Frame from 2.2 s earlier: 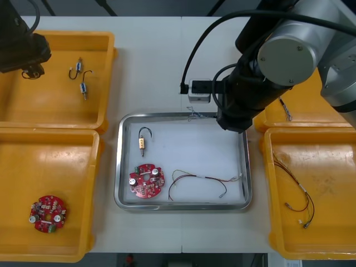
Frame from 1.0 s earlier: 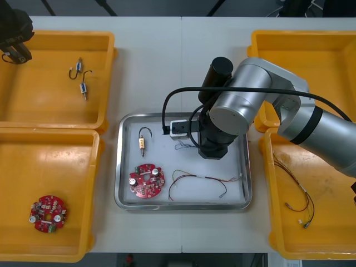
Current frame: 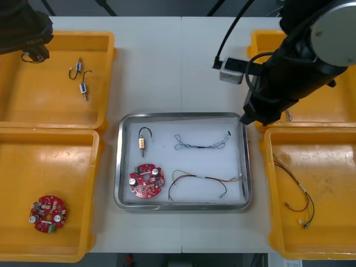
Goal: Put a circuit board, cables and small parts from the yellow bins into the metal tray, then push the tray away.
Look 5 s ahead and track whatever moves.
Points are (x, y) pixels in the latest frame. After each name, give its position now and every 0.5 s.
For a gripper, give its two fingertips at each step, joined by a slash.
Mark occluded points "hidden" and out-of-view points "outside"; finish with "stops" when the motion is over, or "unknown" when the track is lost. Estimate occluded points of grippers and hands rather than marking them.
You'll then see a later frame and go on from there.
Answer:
small silver solenoid: (36, 58) (59, 77) (75, 101) (110, 117) (139, 131) hidden hidden hidden hidden (160, 145) (160, 145)
left gripper: (36, 61)/(45, 57) (60, 77)/(68, 74) (74, 100)/(82, 97) (108, 116)/(116, 113) (140, 133)/(148, 130) (153, 140)/(160, 138) (156, 144)/(164, 143) (153, 145)/(165, 142) (147, 141)/(159, 139) (127, 133)/(140, 130) (71, 116)/(80, 112)
right gripper: (242, 122)/(246, 109) (297, 121)/(305, 106) (331, 126)/(343, 108) (345, 140)/(355, 121) (341, 146)/(351, 127) (337, 147)/(347, 129) (337, 147)/(347, 129) (337, 147)/(347, 129) (337, 147)/(347, 129) (337, 147)/(347, 129) (325, 147)/(334, 129)

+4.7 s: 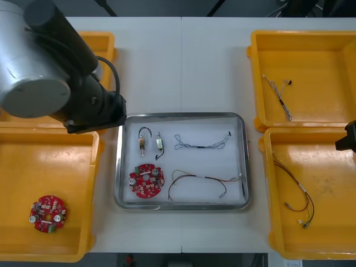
metal tray: (183, 161) (183, 161) (183, 161) (183, 161) (183, 161) (183, 161) (183, 161) (183, 161) (183, 158) (183, 149) (185, 130)
gray twisted cable: (202, 143) (202, 143) (202, 143) (202, 143) (202, 143) (202, 143) (202, 143) (202, 143) (203, 140) (204, 133) (205, 115)
small silver solenoid: (160, 145) (160, 145) (160, 145) (160, 145) (160, 145) (160, 145) (160, 145) (160, 145) (160, 141) (162, 134) (164, 115)
small brass solenoid: (143, 141) (143, 141) (143, 141) (143, 141) (143, 141) (143, 141) (143, 141) (143, 141) (144, 137) (145, 130) (147, 112)
round red circuit board: (147, 181) (147, 181) (147, 181) (147, 181) (147, 181) (147, 181) (147, 181) (147, 181) (147, 176) (148, 168) (150, 148)
red, black and yellow cable: (202, 181) (202, 181) (202, 181) (202, 181) (202, 181) (202, 181) (202, 181) (202, 181) (202, 178) (203, 170) (204, 149)
left gripper: (99, 121)/(112, 118) (52, 113)/(59, 109) (17, 120)/(20, 115) (7, 142)/(10, 136) (9, 149)/(11, 142) (9, 153)/(12, 146) stops
right gripper: (337, 147)/(347, 129) (318, 147)/(325, 130) (291, 150)/(296, 133) (253, 160)/(257, 145) (223, 177)/(225, 163) (203, 192)/(204, 179) (188, 208)/(188, 196) (183, 210)/(183, 204) (182, 206)/(182, 201) (182, 197)/(182, 193) (182, 175)/(182, 171)

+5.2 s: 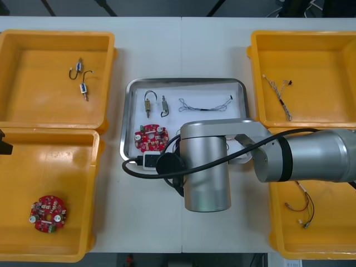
metal tray: (186, 120) (191, 99) (185, 87) (181, 73) (176, 62) (174, 54) (174, 50) (175, 49) stops
gray twisted cable: (205, 106) (211, 87) (206, 76) (201, 63) (196, 52) (192, 44) (192, 40) (193, 38) stops
small silver solenoid: (165, 106) (172, 85) (167, 74) (163, 62) (158, 51) (155, 43) (155, 39) (156, 38) stops
small brass solenoid: (149, 103) (157, 82) (152, 71) (148, 59) (144, 48) (141, 40) (141, 37) (142, 35) stops
round red circuit board: (151, 139) (157, 115) (153, 103) (149, 89) (145, 78) (142, 69) (143, 65) (144, 64) stops
red, black and yellow cable: (205, 139) (209, 118) (203, 105) (199, 91) (195, 82) hidden hidden hidden hidden (194, 66) (194, 66)
right gripper: (182, 164)/(182, 160) (182, 141)/(183, 136) (178, 127)/(178, 123) (176, 113)/(176, 108) (174, 100)/(175, 96) (174, 91)/(174, 87) (175, 87)/(176, 83) (176, 86)/(177, 81) (178, 88)/(179, 79) (187, 90)/(189, 80) (217, 97)/(220, 86)

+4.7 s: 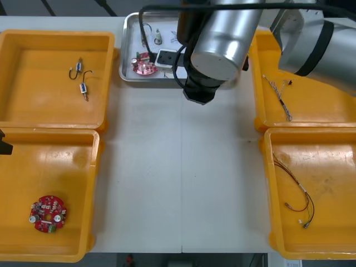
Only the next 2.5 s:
right gripper: (192, 91)/(195, 80) (233, 102)/(237, 90) (282, 116)/(288, 99) (325, 130)/(334, 110) (342, 138)/(351, 118) (342, 139)/(351, 119)

